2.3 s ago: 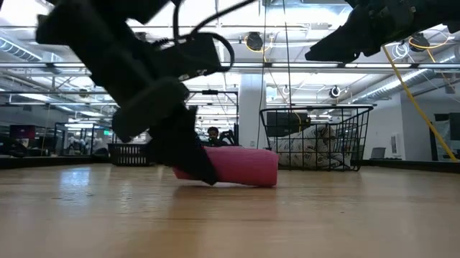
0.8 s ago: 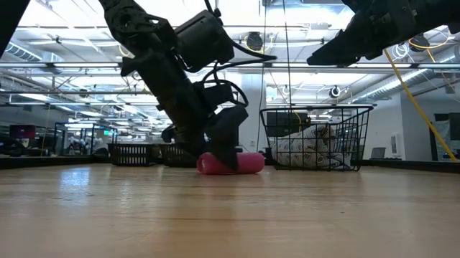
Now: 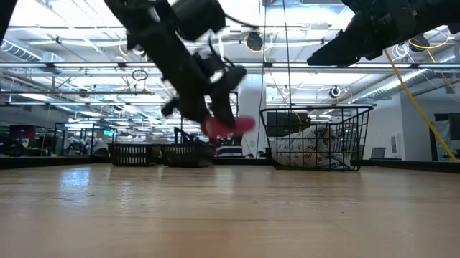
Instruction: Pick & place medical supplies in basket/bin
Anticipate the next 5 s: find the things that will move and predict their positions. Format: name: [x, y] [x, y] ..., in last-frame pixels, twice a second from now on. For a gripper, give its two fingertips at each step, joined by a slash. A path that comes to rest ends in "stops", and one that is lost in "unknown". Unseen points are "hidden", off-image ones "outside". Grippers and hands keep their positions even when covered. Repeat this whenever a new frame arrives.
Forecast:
pink bandage roll: [228, 127] [214, 133] [200, 139] [191, 144] stops
robot's left gripper: [222, 132]/[235, 128] [194, 93]/[206, 89] [187, 132]/[201, 129] [184, 147]/[199, 145] [185, 146]/[200, 145] [185, 147]/[200, 146] [183, 147]/[205, 146] [190, 112]/[210, 107] [176, 54]/[185, 36] [145, 48]/[149, 31] [120, 44]/[117, 24]
robot's right gripper: [312, 56]/[310, 60] [312, 56]/[310, 60] [313, 58]/[310, 63] [313, 58]/[310, 63] [313, 58]/[310, 63] [313, 58]/[310, 63] [313, 58]/[310, 63] [313, 59]/[311, 64] [317, 61]/[314, 66] [328, 42]/[324, 49] [350, 29]/[345, 37]

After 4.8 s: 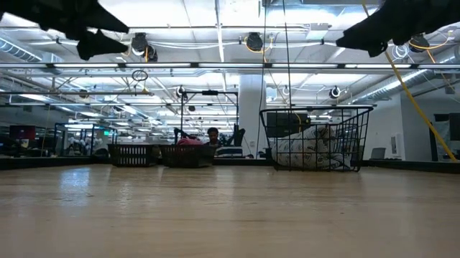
robot's left gripper: [131, 49]/[131, 31] [111, 48]/[106, 28] [121, 77]/[118, 59] [122, 83]/[119, 65] [122, 82]/[119, 67] stops
robot's right gripper: [341, 35]/[337, 42] [363, 25]/[358, 34] [374, 24]/[368, 33] [368, 19]/[362, 28] [367, 42]/[360, 51] [371, 52]/[362, 58] [373, 74]/[363, 78] [372, 67]/[362, 72] stops

